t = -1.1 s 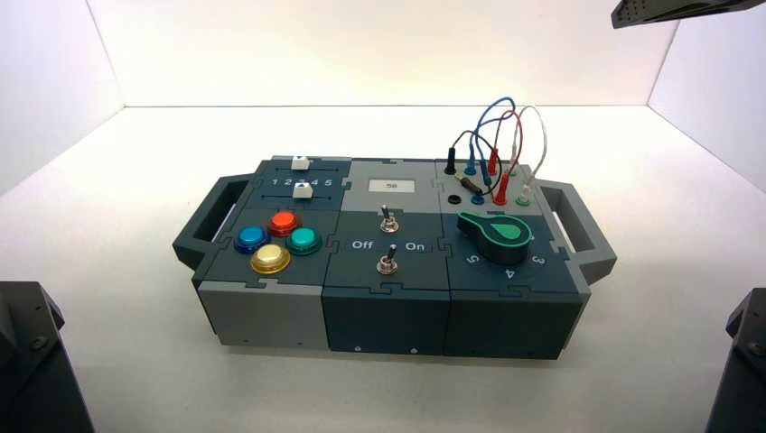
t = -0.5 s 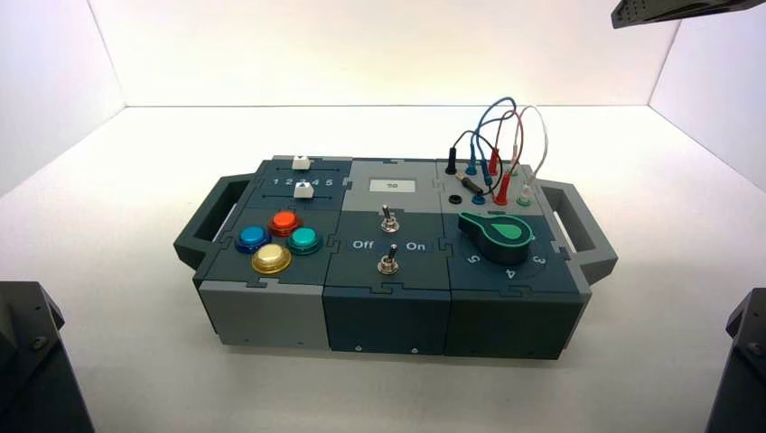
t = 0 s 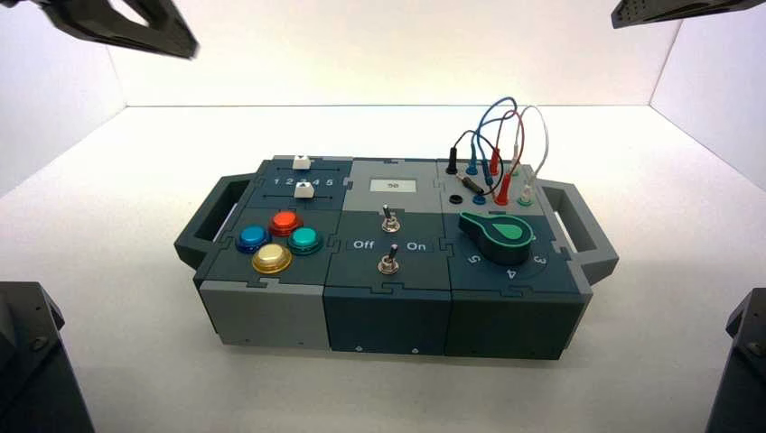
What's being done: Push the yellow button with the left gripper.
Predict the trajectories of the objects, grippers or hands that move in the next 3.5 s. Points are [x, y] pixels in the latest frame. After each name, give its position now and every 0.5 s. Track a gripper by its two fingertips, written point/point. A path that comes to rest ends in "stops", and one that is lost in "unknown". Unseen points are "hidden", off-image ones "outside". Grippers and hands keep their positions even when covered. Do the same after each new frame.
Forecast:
robot's left gripper: [176, 47]/[176, 47] [174, 59]/[175, 59] [191, 130]/[191, 130] [220, 170]/[220, 170] [259, 236]/[259, 236] [256, 260]/[256, 260] [267, 253]/[267, 253] [277, 261]/[277, 261]
robot's right gripper: [644, 4]/[645, 4] [645, 3]/[645, 3] [645, 5]/[645, 5] [645, 5]/[645, 5] outside outside outside outside

